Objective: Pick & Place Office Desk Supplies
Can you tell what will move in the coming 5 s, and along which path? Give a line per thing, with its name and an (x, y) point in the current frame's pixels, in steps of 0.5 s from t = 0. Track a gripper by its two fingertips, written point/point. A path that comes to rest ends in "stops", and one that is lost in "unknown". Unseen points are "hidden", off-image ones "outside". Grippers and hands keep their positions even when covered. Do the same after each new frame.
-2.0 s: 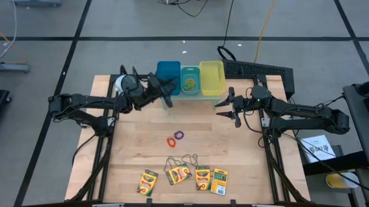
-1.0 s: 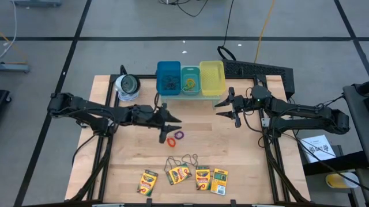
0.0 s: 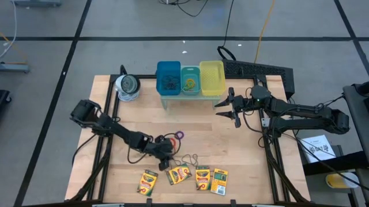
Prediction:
red coiled hair tie: (171, 142) (171, 142) (170, 140) (170, 138) hidden hidden (164, 129) stops
thin black rubber band: (172, 163) (172, 162) (172, 158) (172, 152) (175, 139) (177, 126) (176, 107) (168, 82) (167, 74) (170, 76) (170, 80)
robot's left gripper: (172, 153)/(173, 160) (170, 160)/(171, 166) (170, 159)/(170, 159) (172, 140)/(172, 140) (177, 133)/(177, 133) (181, 120)/(181, 120) (178, 98)/(179, 98) (167, 71)/(167, 71) (166, 59)/(166, 59) (171, 67)/(171, 68) (170, 69)/(172, 70)

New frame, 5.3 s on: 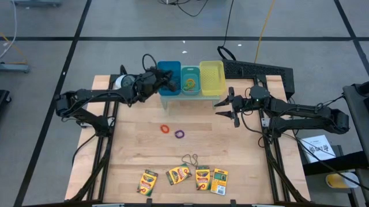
red coiled hair tie: (164, 129) (164, 129) (164, 129) (164, 129) (164, 129) (165, 130) (179, 128) (188, 124) (195, 119) (202, 114) (202, 111)
robot's left gripper: (172, 71)/(174, 72) (180, 84)/(184, 89) (166, 125)/(169, 132) (157, 122)/(162, 126) (161, 126)/(165, 130) (162, 130)/(163, 131) (177, 126)/(178, 127) (194, 112)/(194, 113) (201, 110)/(202, 110) (201, 109)/(201, 110) (200, 106)/(202, 112)
robot's right gripper: (215, 112)/(215, 106) (215, 112)/(215, 106) (215, 112)/(215, 106) (215, 113)/(215, 106) (215, 113)/(215, 106) (215, 113)/(215, 106) (215, 113)/(215, 106) (214, 115)/(213, 109) (205, 119)/(203, 112) (202, 118)/(200, 111) (201, 113)/(201, 112)

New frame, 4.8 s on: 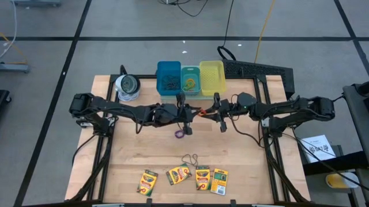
red coiled hair tie: (202, 113) (201, 108) (198, 97) (197, 77) (192, 75) (193, 89) stops
robot's left gripper: (201, 108)/(201, 110) (195, 104)/(199, 114) (170, 94)/(177, 103) (153, 93)/(161, 99) (154, 95)/(160, 102) (155, 96)/(160, 102) (160, 105)/(164, 112) (175, 123)/(177, 131) (178, 129)/(181, 137) (176, 130)/(177, 135) (182, 128)/(183, 129)
robot's right gripper: (201, 115)/(201, 113) (201, 111)/(201, 110) (198, 99)/(198, 98) (197, 80)/(197, 79) (191, 79)/(192, 78) (192, 80)/(194, 75) (201, 87)/(202, 80) (211, 100)/(211, 92) (211, 106)/(211, 98) (211, 108)/(211, 100) (211, 108)/(211, 101)

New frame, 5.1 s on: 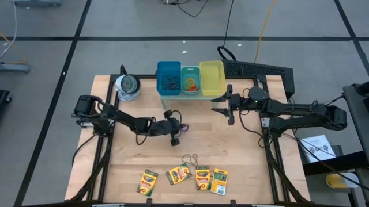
purple coiled hair tie: (184, 128) (192, 122) (201, 116) (202, 114) (201, 114) (202, 117) (204, 116) (202, 107) (198, 93) (193, 78) (188, 85)
robot's left gripper: (185, 126)/(185, 126) (199, 112)/(199, 113) (202, 115)/(202, 115) (201, 114)/(201, 115) (201, 111)/(202, 115) (192, 103)/(196, 115) (166, 97)/(170, 106) (158, 100)/(162, 107) stops
robot's right gripper: (211, 108)/(211, 101) (206, 112)/(205, 105) (202, 116)/(201, 106) (201, 113)/(201, 110) (201, 113)/(201, 112) (202, 113)/(202, 112) (205, 111)/(205, 111) (203, 108)/(202, 107) (189, 85)/(190, 85) (193, 77)/(195, 74) (192, 80)/(195, 74)

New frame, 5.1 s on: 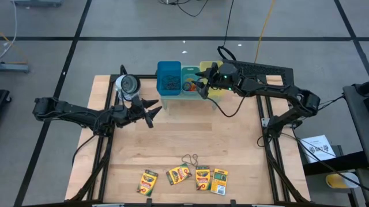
thin black rubber band: (190, 160) (190, 160) (190, 160) (190, 160) (190, 160) (193, 154) (195, 150) (196, 149) (196, 149) (196, 148) (196, 139)
robot's left gripper: (159, 101)/(162, 107) (170, 116)/(172, 124) (189, 141)/(187, 149) (191, 154)/(187, 162) (188, 157)/(186, 163) (188, 152)/(188, 152) (193, 142)/(193, 143) (195, 146)/(195, 152) (194, 146)/(193, 152) (193, 147)/(193, 147) (195, 138)/(195, 138)
robot's right gripper: (193, 81)/(196, 75) (204, 91)/(205, 82) (210, 97)/(211, 89) (210, 98)/(212, 91) (210, 99)/(212, 91) (210, 100)/(212, 92) stops

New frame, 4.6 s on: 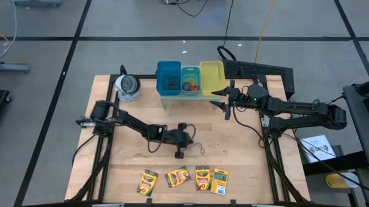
thin black rubber band: (195, 147) (196, 138) (197, 128) (184, 111) (172, 89) (169, 76) (170, 79) (171, 83) stops
robot's left gripper: (194, 143)/(194, 143) (196, 136)/(196, 136) (197, 124)/(197, 124) (190, 109)/(190, 109) (171, 80)/(171, 80) (169, 68)/(169, 69) (163, 68)/(169, 72) (173, 92)/(176, 100) (163, 156)/(164, 164) (148, 188)/(151, 196) (154, 182)/(156, 191)
robot's right gripper: (210, 101)/(212, 93) (210, 102)/(212, 95) (210, 116)/(210, 108) (210, 117)/(210, 109) (213, 116)/(213, 108) stops

